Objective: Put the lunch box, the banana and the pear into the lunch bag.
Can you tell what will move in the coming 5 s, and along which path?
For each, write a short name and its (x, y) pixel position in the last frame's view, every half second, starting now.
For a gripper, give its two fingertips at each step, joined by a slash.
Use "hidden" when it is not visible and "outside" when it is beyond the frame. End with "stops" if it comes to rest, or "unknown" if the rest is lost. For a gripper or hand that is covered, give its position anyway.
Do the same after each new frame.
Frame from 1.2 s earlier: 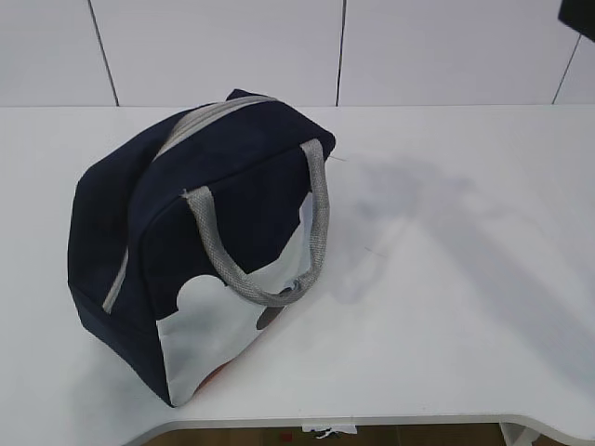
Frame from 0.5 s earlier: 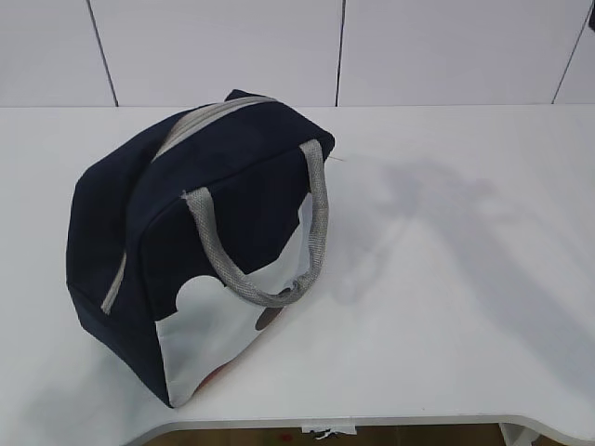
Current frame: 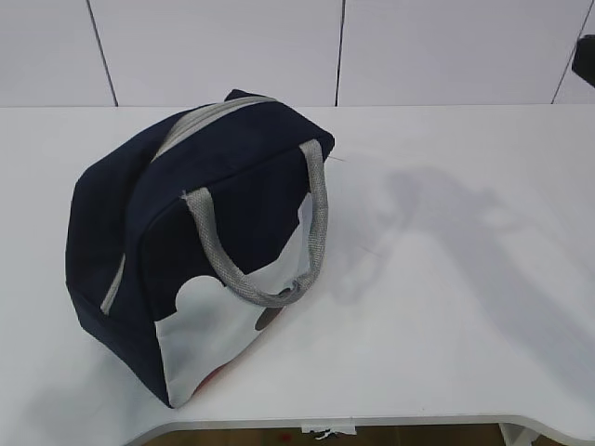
robot's right gripper: (578, 51)/outside (550, 67)/outside (542, 79)/(592, 69) (593, 135)/outside outside outside stops

